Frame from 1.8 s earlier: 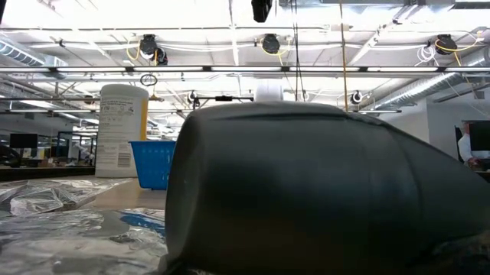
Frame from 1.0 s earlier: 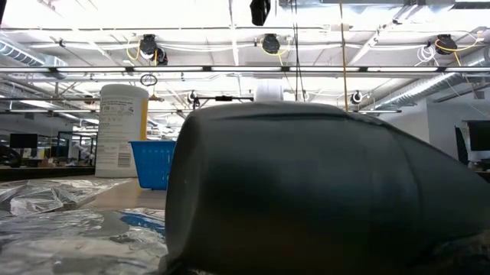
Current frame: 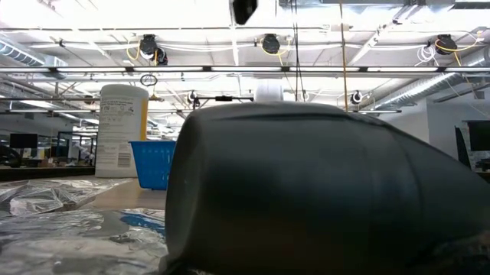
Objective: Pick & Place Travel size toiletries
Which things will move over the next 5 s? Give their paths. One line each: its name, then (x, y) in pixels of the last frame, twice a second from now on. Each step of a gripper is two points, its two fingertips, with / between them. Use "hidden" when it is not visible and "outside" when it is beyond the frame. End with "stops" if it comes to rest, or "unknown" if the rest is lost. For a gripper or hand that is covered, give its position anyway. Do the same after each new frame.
robot's left gripper: outside (227, 28)/(232, 13) (204, 86)/(209, 81) (203, 115)/(209, 112) (203, 117)/(213, 112) (203, 116)/(213, 111) (204, 116)/(213, 111) (206, 114)/(216, 108) stops
robot's right gripper: outside outside outside outside/(317, 2) (324, 5)/(321, 19) outside/(327, 1) outside/(345, 24) outside/(337, 51) (455, 22)/(307, 99) (471, 54)/(299, 122) (399, 69)/(289, 119)

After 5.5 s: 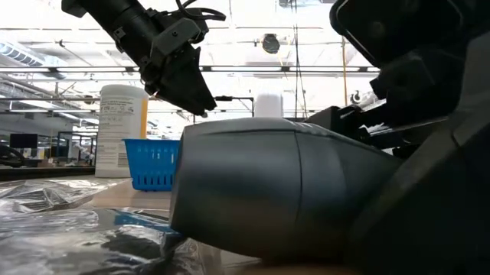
dark gray bottle: (308, 191) (305, 190) (295, 147) (293, 91) (298, 45) (299, 13) (297, 3) (293, 3) (287, 6) (280, 9) (276, 14)
robot's left gripper: (206, 114)/(216, 108) (206, 114)/(216, 108) (206, 114)/(216, 108) (211, 109)/(221, 102) (249, 65)/(258, 39) (268, 30)/outside (270, 25)/outside (271, 17)/outside (271, 19)/outside (271, 23)/outside (270, 26)/outside
robot's right gripper: outside/(265, 238) outside/(266, 248) (301, 237)/(259, 221) (275, 119)/(253, 129) (282, 34)/(278, 41) (279, 32)/(281, 32) (277, 15)/(282, 16) (273, 18)/(279, 17) (271, 21)/(277, 20) (263, 20)/(270, 20) (261, 24)/(268, 25)

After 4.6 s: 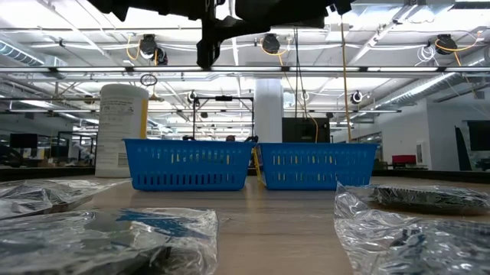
dark gray bottle: (278, 9) (276, 15) (268, 20) (232, 35) (190, 72) (185, 127) (181, 171) stops
robot's left gripper: (271, 22)/outside (269, 27)/outside (267, 36)/(271, 7) (221, 57)/(228, 34) (190, 72)/(198, 55) (189, 111)/(199, 101) (192, 111)/(205, 100) (193, 110)/(204, 101) stops
robot's right gripper: (262, 21)/(269, 21) (260, 24)/(267, 25) (269, 41)/(274, 40) (277, 59)/(281, 56) (275, 56)/(280, 54) (275, 55)/(280, 54) (275, 55)/(280, 54) (323, 60)/(309, 72) (468, 111)/(424, 122) outside/(472, 168) outside/(468, 206)

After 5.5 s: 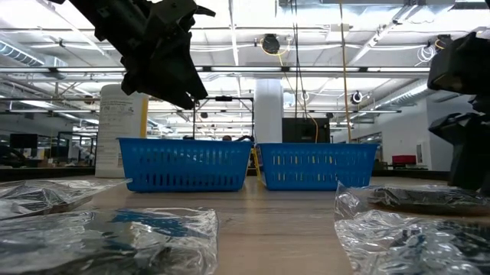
black disc in clear wrapper: (427, 199) (415, 194) (401, 172) (375, 80) (329, 66) (307, 99) (304, 112) (304, 134) (305, 159) (305, 174) (305, 174)
robot's left gripper: (196, 107)/(207, 98) (196, 107)/(207, 98) (196, 107)/(207, 98) (196, 107)/(207, 97) (205, 98)/(216, 87) (206, 98)/(216, 87) (205, 99)/(215, 88) (203, 96)/(212, 85) (152, 86)/(147, 61) (74, 126)/(69, 113) (62, 160)/(55, 144)
robot's right gripper: outside/(462, 205) (487, 197)/(486, 197) (458, 173)/(458, 173) (393, 21)/(393, 21) (338, 37)/(338, 37) (315, 70)/(315, 70) (312, 86)/(312, 86) stops

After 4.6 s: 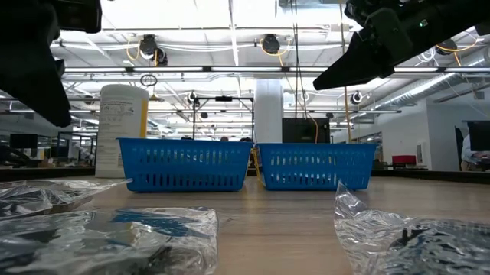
black disc in clear wrapper: (40, 198) (40, 198) (40, 198) (40, 198) (40, 198) (40, 198) (34, 198) (25, 199) (51, 139) (151, 65) (197, 43)
robot's left gripper: (70, 127)/(65, 113) (69, 161)/(61, 143) (106, 171)/(94, 149) (104, 181)/(88, 155) (110, 214)/(89, 188) (96, 222)/(60, 194) (78, 221)/(49, 204) (67, 210)/(67, 209) (92, 84)/(92, 84) outside (194, 7)/(194, 7)
robot's right gripper: (312, 83)/(313, 86) (312, 83)/(313, 86) (312, 83)/(313, 86) (312, 83)/(313, 86) (310, 79)/(312, 82) (310, 79)/(312, 82) (310, 79)/(312, 82) (310, 79)/(312, 82) (310, 79)/(312, 82) (304, 60)/(304, 67) (298, 39)/(298, 49)

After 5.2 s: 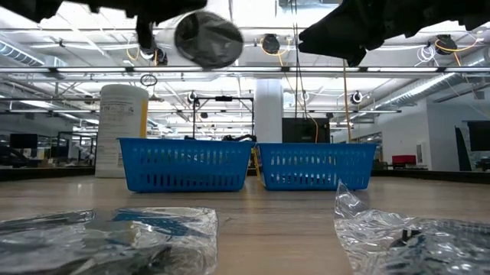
black disc in clear wrapper: (208, 40) (255, 41) (280, 43) (291, 47) (295, 65) (303, 103) (310, 129) (313, 132) (313, 141) (313, 159) (314, 170)
robot's left gripper: outside outside outside (287, 1)/(287, 1) (273, 21)/(280, 14) (253, 16)/(260, 4) outside outside outside outside outside
robot's right gripper: (297, 38)/(297, 47) (297, 31)/(296, 42) (296, 29)/(295, 40) (297, 40)/(297, 42) (300, 50)/(299, 52) (305, 97)/(305, 98) (316, 117)/(316, 119) (317, 117)/(316, 119) (313, 115)/(312, 123) (301, 89)/(298, 103) (335, 29)/(318, 55)

